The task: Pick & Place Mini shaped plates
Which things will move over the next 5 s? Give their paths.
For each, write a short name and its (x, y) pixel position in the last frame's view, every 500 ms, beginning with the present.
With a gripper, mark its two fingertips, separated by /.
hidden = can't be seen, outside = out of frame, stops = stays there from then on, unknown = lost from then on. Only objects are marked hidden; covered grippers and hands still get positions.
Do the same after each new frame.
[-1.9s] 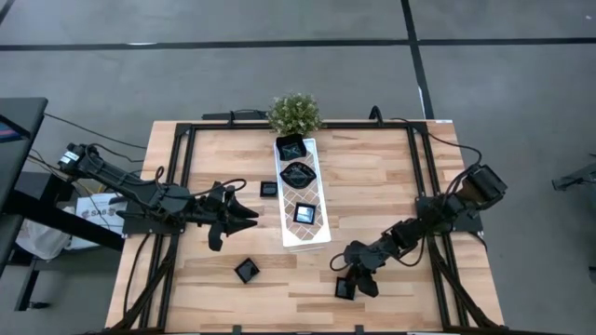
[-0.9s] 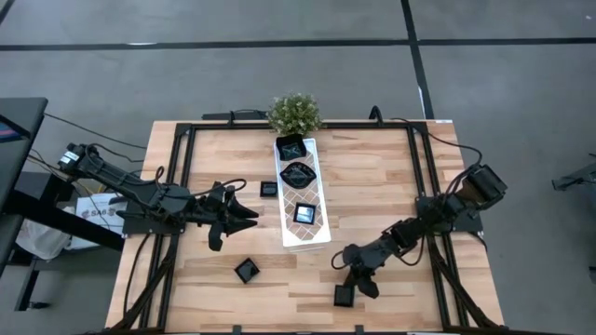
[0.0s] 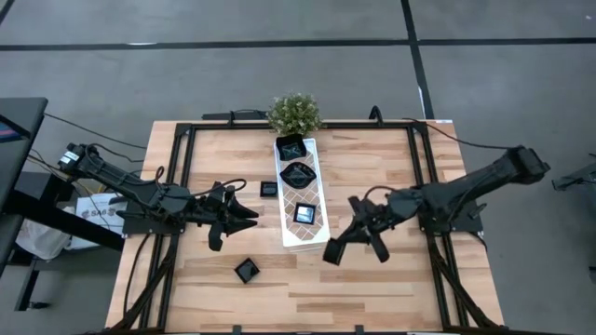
small black square dish: (334, 251) (316, 218) (306, 214) stops
robot's left gripper: (258, 216)/(257, 223) (258, 216)/(257, 223) (258, 216)/(257, 223) (258, 217)/(257, 224) (258, 217)/(257, 224) (258, 217)/(257, 224) (258, 213)/(258, 221) (252, 192)/(253, 200) (258, 192)/(259, 198) (265, 198)/(265, 204) (264, 194)/(264, 201)
robot's right gripper: (337, 240)/(337, 240) (321, 210)/(321, 210) (304, 202)/(304, 202) (305, 204)/(305, 204) (305, 205)/(305, 204) (306, 206)/(305, 201) (319, 182)/(320, 176) (335, 180)/(337, 174) (336, 184)/(339, 178) (339, 173)/(342, 167) (340, 173)/(342, 167)

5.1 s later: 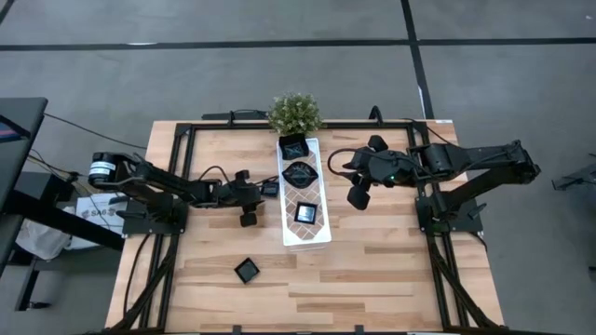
small black square dish: (270, 189) (270, 189) (270, 189) (270, 189) (270, 189) (269, 192) (270, 198) (264, 206) (262, 215) (268, 217) (298, 200)
robot's left gripper: (264, 194)/(265, 201) (265, 192)/(265, 199) (265, 193)/(266, 197) (266, 197)/(266, 200) (266, 196)/(265, 203) (266, 197)/(266, 202) (267, 205)/(267, 206) (261, 212)/(261, 212) (256, 222)/(256, 223) (262, 226)/(262, 226) (297, 206)/(297, 207)
robot's right gripper: (340, 173)/(342, 167) (340, 173)/(342, 167) (340, 174)/(342, 168) (340, 174)/(342, 168) (340, 174)/(342, 168) (340, 174)/(342, 168) (340, 174)/(342, 168) (340, 175)/(342, 169) (344, 181)/(346, 175) (352, 197)/(353, 190) (358, 208)/(358, 201)

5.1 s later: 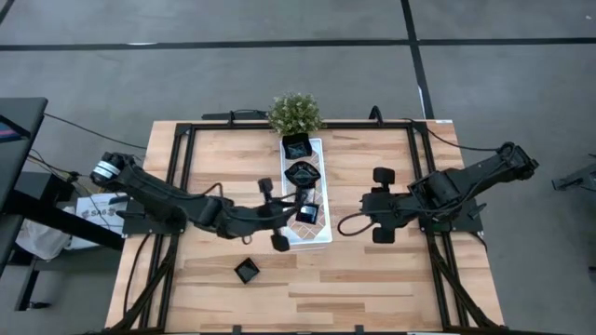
small black square dish: (304, 196) (307, 210) stops
robot's left gripper: (301, 205)/(301, 206) (302, 217)/(302, 218) (306, 219)/(306, 220) (305, 218)/(305, 219) (303, 221)/(303, 222) (302, 219)/(302, 223) (302, 214)/(302, 223) (272, 223)/(272, 232) (232, 256)/(236, 261) (235, 253)/(240, 259) (235, 252)/(240, 258)

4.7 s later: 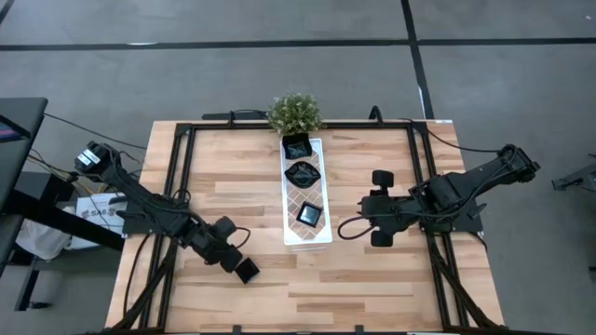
robot's left gripper: (234, 250)/(239, 256) (236, 253)/(241, 259) (240, 261)/(245, 267) (239, 264)/(242, 271) (239, 266)/(242, 271) (242, 269)/(242, 270) (242, 265)/(245, 270) stops

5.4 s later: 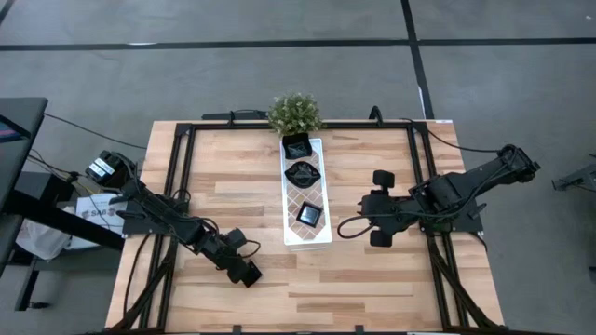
small black square dish: (250, 274) (253, 280) (258, 279) (265, 269) (289, 240) (305, 219) (308, 214) stops
robot's left gripper: (245, 266)/(245, 266) (248, 272)/(248, 272) (252, 271)/(252, 271) (256, 261)/(256, 261) (279, 233)/(279, 233) (296, 212)/(296, 212) (300, 204)/(300, 204) stops

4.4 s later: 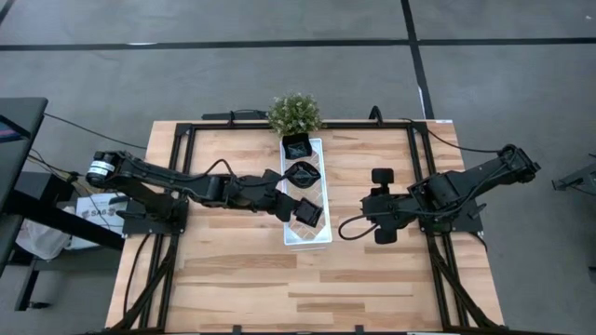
robot's left gripper: (301, 203)/(301, 204) (299, 203)/(301, 205) (292, 198)/(292, 198) (288, 199)/(288, 199) (289, 205)/(289, 205) (294, 207)/(294, 207) (298, 206)/(298, 206) (293, 208)/(293, 208) (298, 210)/(299, 210) (282, 208)/(282, 209) (237, 209)/(236, 209)
robot's right gripper: (360, 207)/(360, 200) (360, 207)/(360, 200) (360, 207)/(360, 200) (360, 207)/(360, 200) (360, 207)/(360, 200) (360, 207)/(359, 200) (359, 207)/(359, 200) (360, 207)/(360, 200) (360, 207)/(360, 200) (361, 205)/(361, 198) (385, 205)/(385, 198)

